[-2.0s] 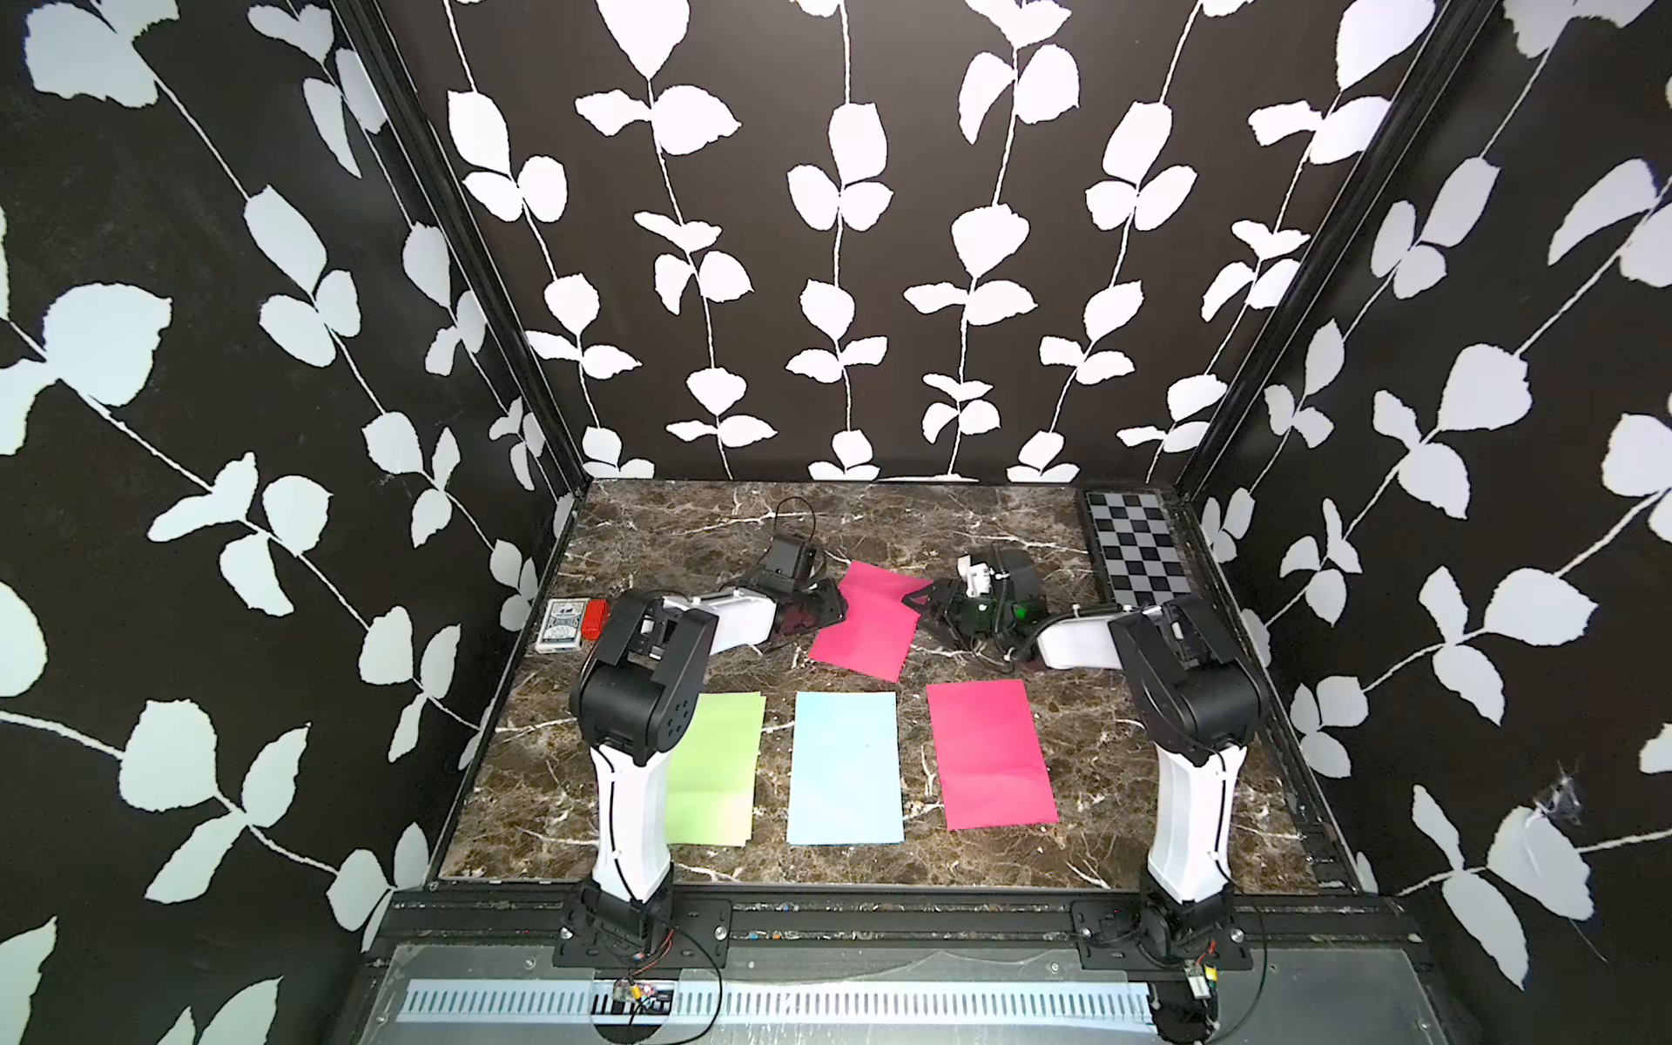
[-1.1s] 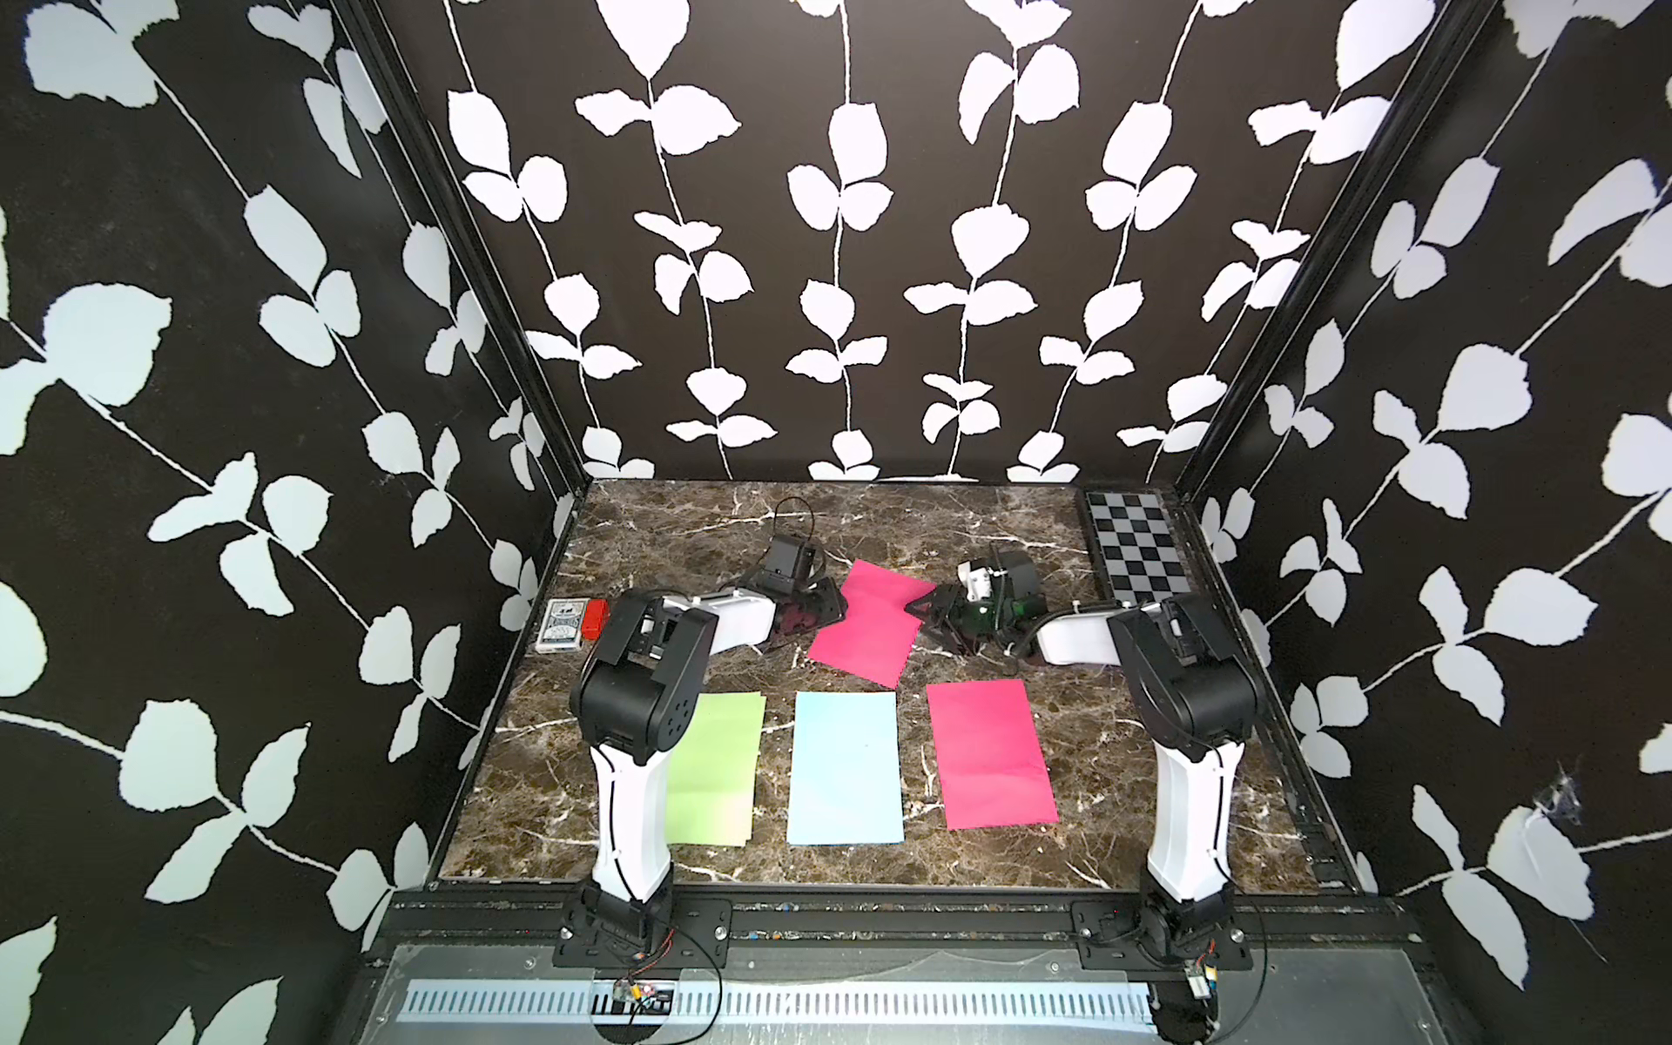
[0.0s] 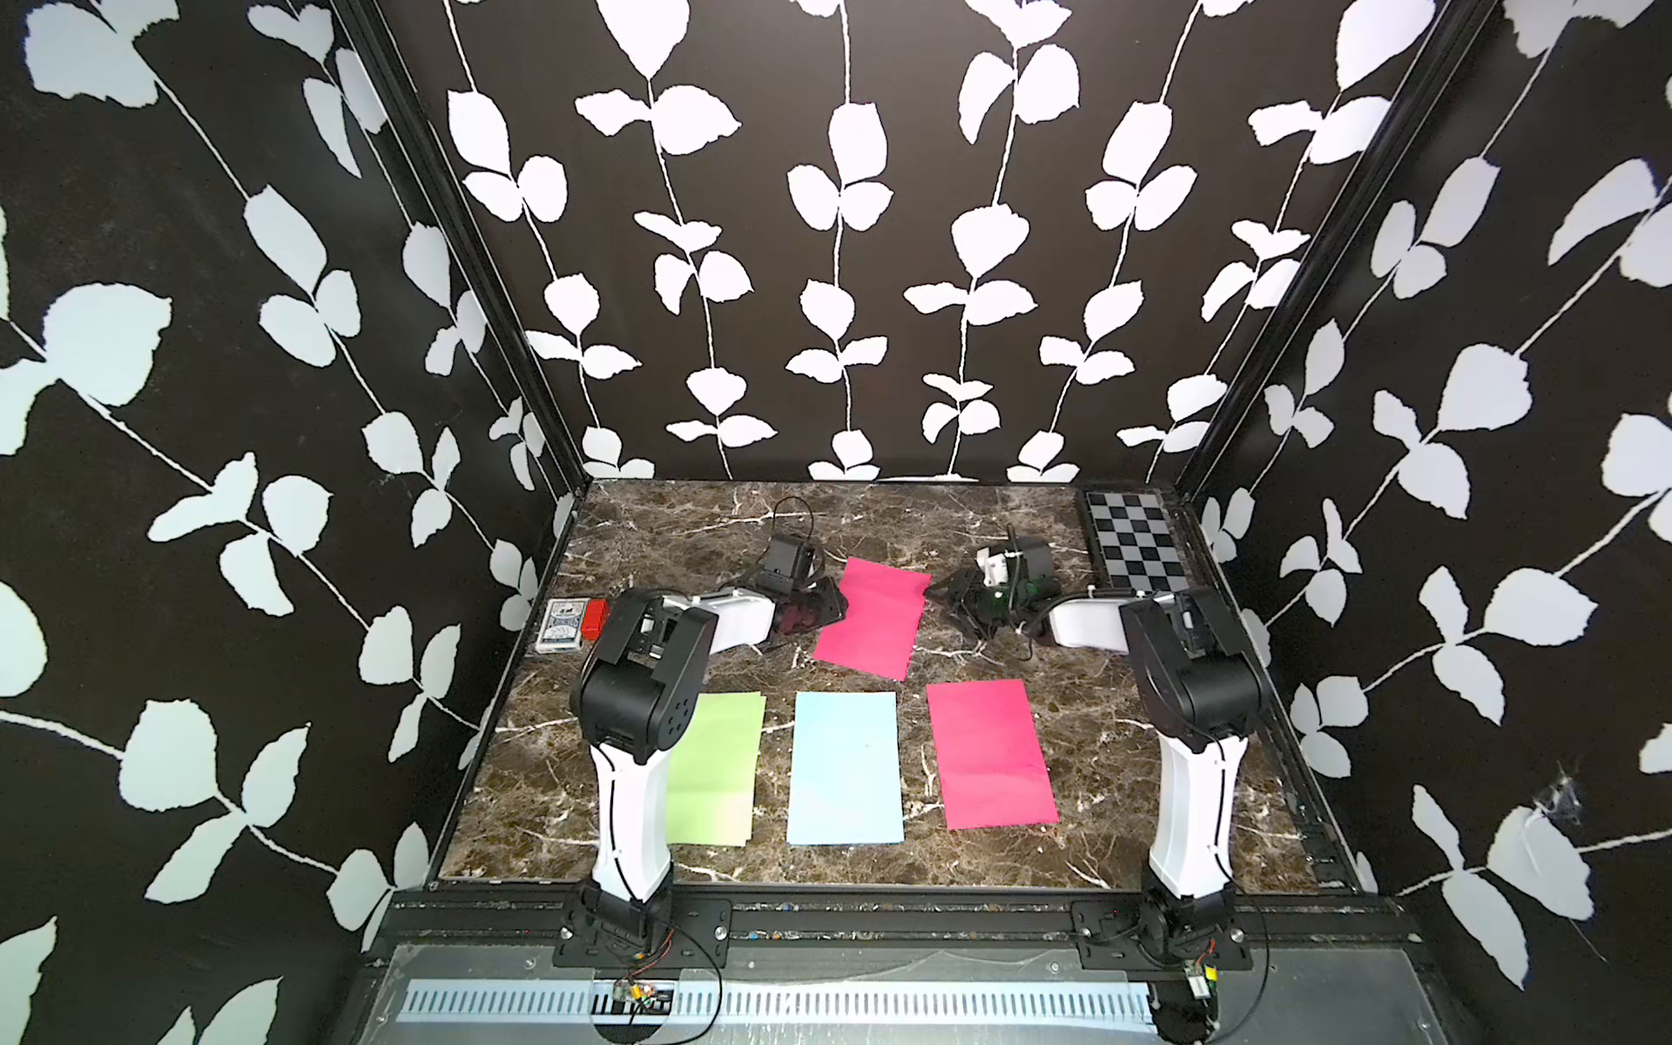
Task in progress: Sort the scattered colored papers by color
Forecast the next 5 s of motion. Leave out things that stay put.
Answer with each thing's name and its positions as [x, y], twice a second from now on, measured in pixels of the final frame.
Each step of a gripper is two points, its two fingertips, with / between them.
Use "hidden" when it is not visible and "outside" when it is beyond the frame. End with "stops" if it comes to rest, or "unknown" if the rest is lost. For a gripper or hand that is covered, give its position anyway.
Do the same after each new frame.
pink paper sheet: [873, 617] [870, 617] [871, 614] [872, 612] [872, 615] [870, 621] [870, 625] [867, 627] [866, 626] [867, 610] [882, 578]
robot's left gripper: [828, 611]/[847, 604] [829, 611]/[847, 604] [830, 610]/[848, 603] [831, 610]/[849, 603] [832, 608]/[850, 601] [832, 608]/[850, 601] [833, 607]/[850, 599] [835, 606]/[851, 598] [834, 605]/[852, 598] [803, 552]/[829, 545] [828, 531]/[845, 538]
robot's right gripper: [924, 593]/[940, 613] [915, 572]/[931, 588] [912, 564]/[927, 580] [912, 565]/[924, 581] [908, 584]/[918, 600] [891, 607]/[903, 624] [890, 616]/[901, 634] [888, 630]/[892, 638] [891, 637]/[891, 638] [881, 593]/[882, 593] [900, 582]/[901, 582]

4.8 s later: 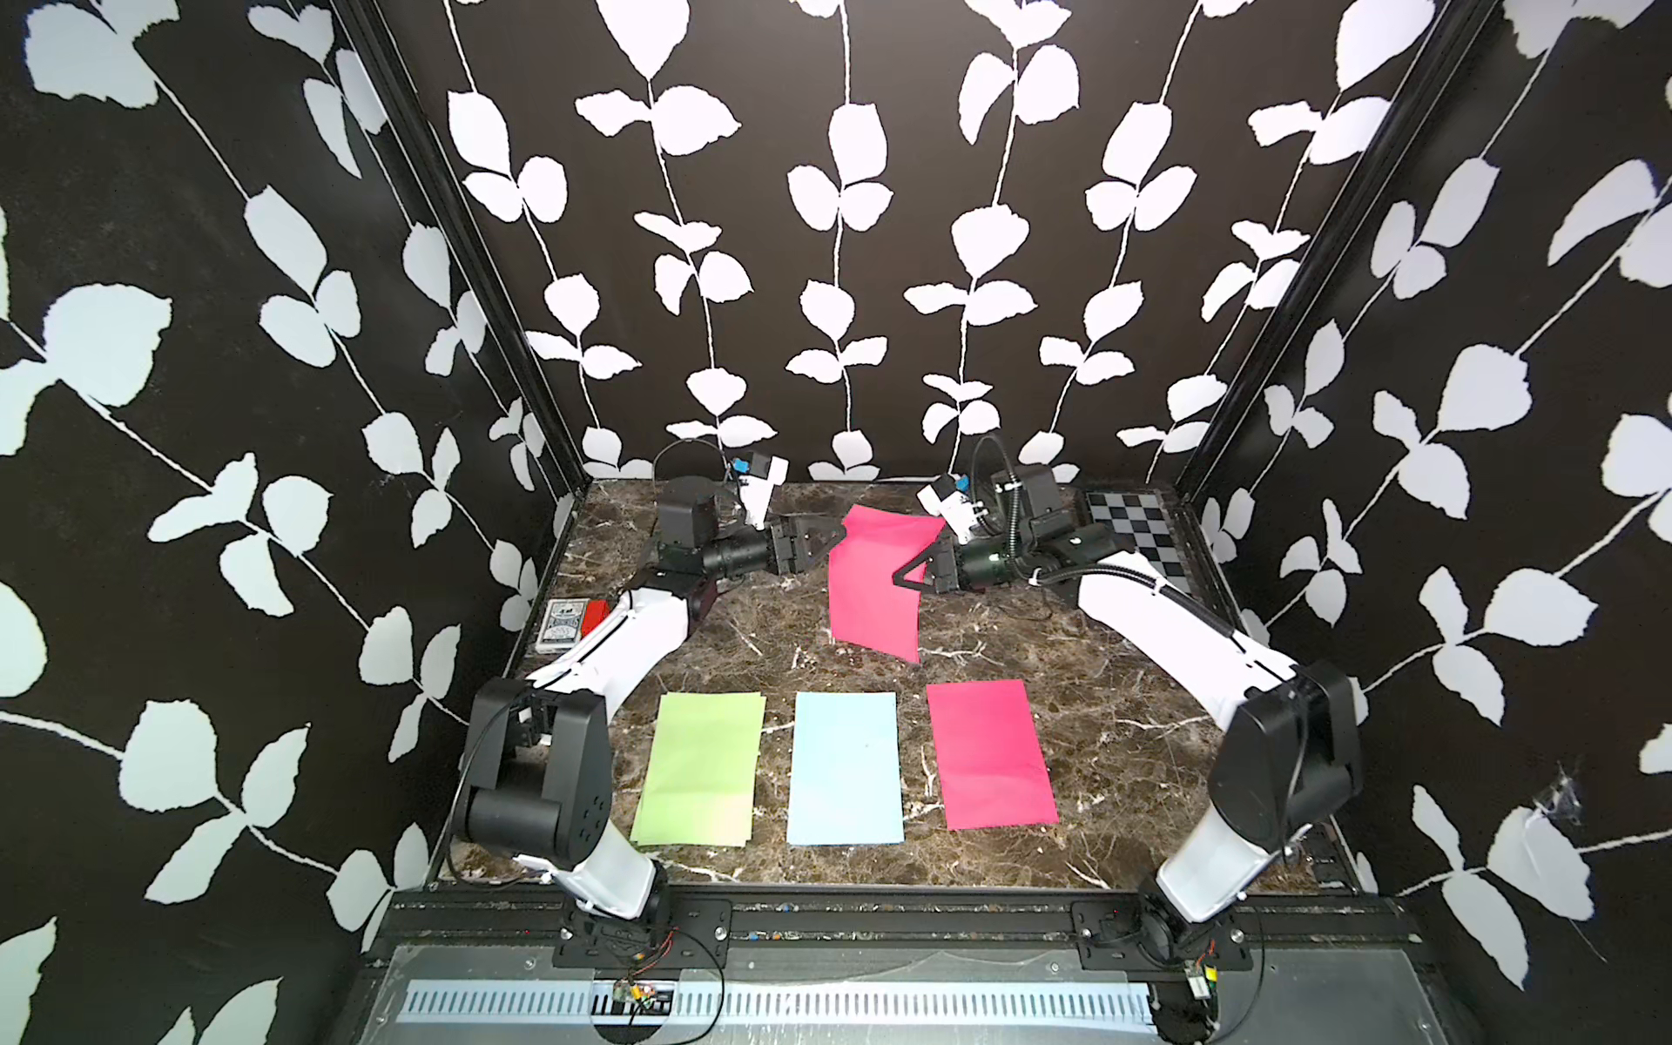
pink paper sheet: [880, 580] [884, 574] [873, 570] [873, 572] [873, 570] [874, 564] [877, 560] [897, 561] [942, 601] [999, 660] [988, 708]
robot's left gripper: [820, 527]/[843, 531] [836, 533]/[847, 542] [842, 544]/[846, 552] [841, 559]/[845, 566] [842, 565]/[845, 570] [843, 570]/[845, 573] [844, 571]/[844, 572] [863, 572]/[863, 572] [926, 599]/[927, 599] [992, 646]/[993, 645] [977, 711]/[978, 711]
robot's right gripper: [893, 580]/[894, 580] [907, 578]/[908, 578] [899, 576]/[900, 576] [900, 574]/[901, 574] [900, 572]/[900, 572] [904, 566]/[905, 566] [903, 566]/[904, 566] [903, 573]/[918, 568] [1017, 599]/[1062, 595] [1059, 621]/[1115, 623] [1049, 628]/[1103, 632]

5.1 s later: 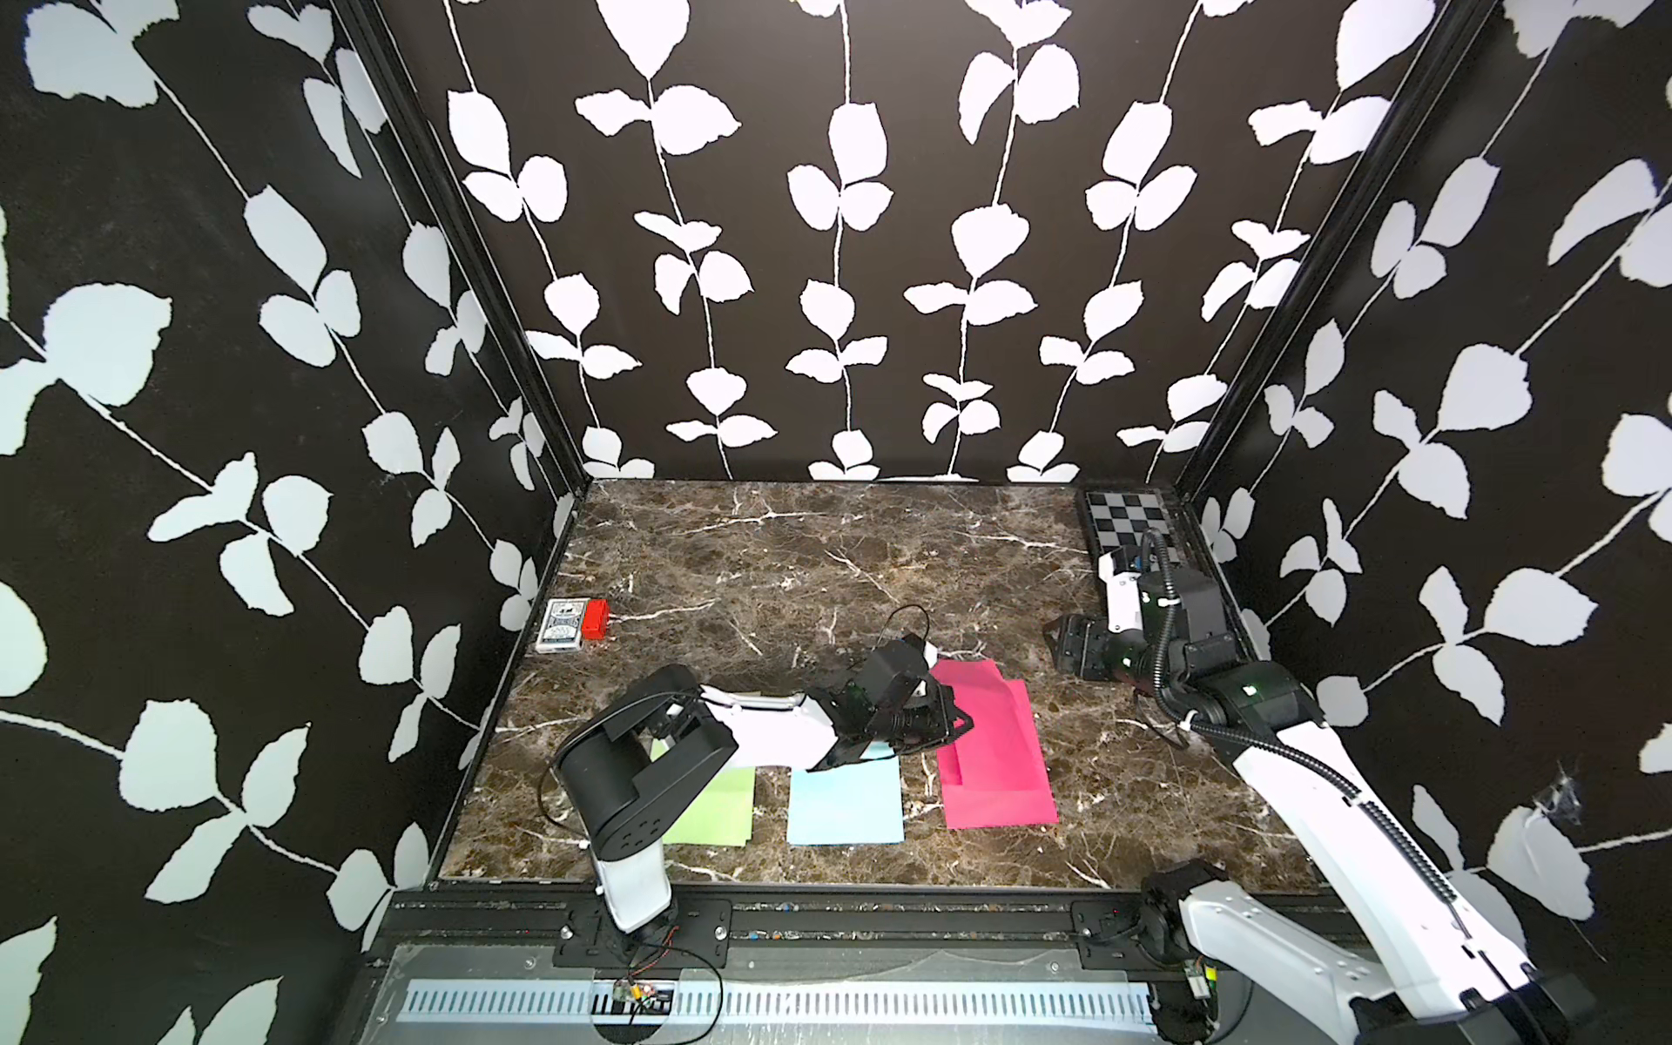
pink paper sheet: [985, 721] [987, 724] [998, 737] [1007, 740] [1009, 746] [1003, 755] [996, 754] stops
robot's left gripper: [970, 725]/[972, 725] [975, 730]/[976, 729] [983, 739]/[984, 738] [986, 750]/[987, 749] [992, 747]/[993, 746] [981, 758]/[982, 758] [973, 755]/[974, 755] [963, 750]/[964, 749] [961, 755]/[962, 755] [958, 759]/[959, 759] [940, 758]/[963, 754]
robot's right gripper: [1047, 629]/[1100, 632] [1044, 631]/[1097, 634] [1042, 634]/[1094, 638] [1036, 637]/[1088, 641] [1035, 638]/[1086, 641] [1031, 640]/[1082, 644] stops

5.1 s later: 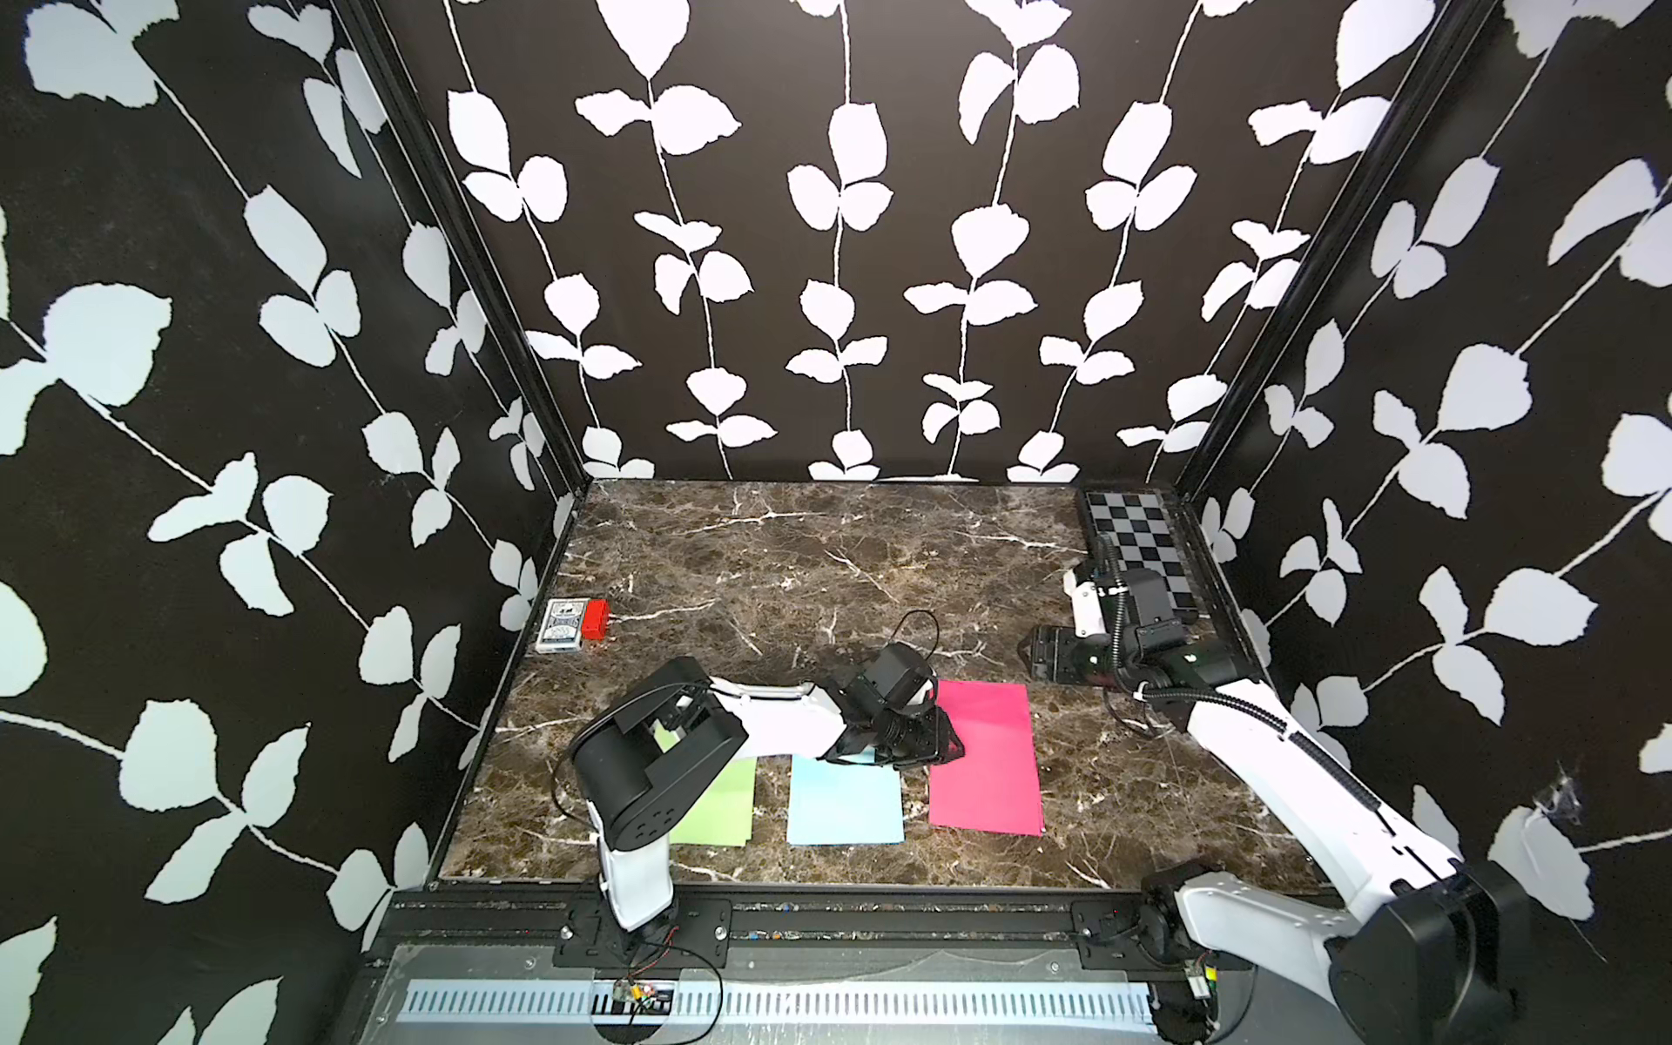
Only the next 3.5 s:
robot's left gripper: [939, 757]/[963, 753] [921, 746]/[953, 744] [842, 651]/[906, 654] [619, 607]/[693, 596] [567, 652]/[637, 634] [627, 623]/[690, 617] [657, 609]/[716, 614] [653, 620]/[714, 624]
robot's right gripper: [1021, 649]/[1071, 652] [1013, 647]/[1063, 651] [1006, 645]/[1066, 648] [1035, 599]/[1100, 605] [1060, 615]/[1128, 618] [1079, 610]/[1148, 614] stops

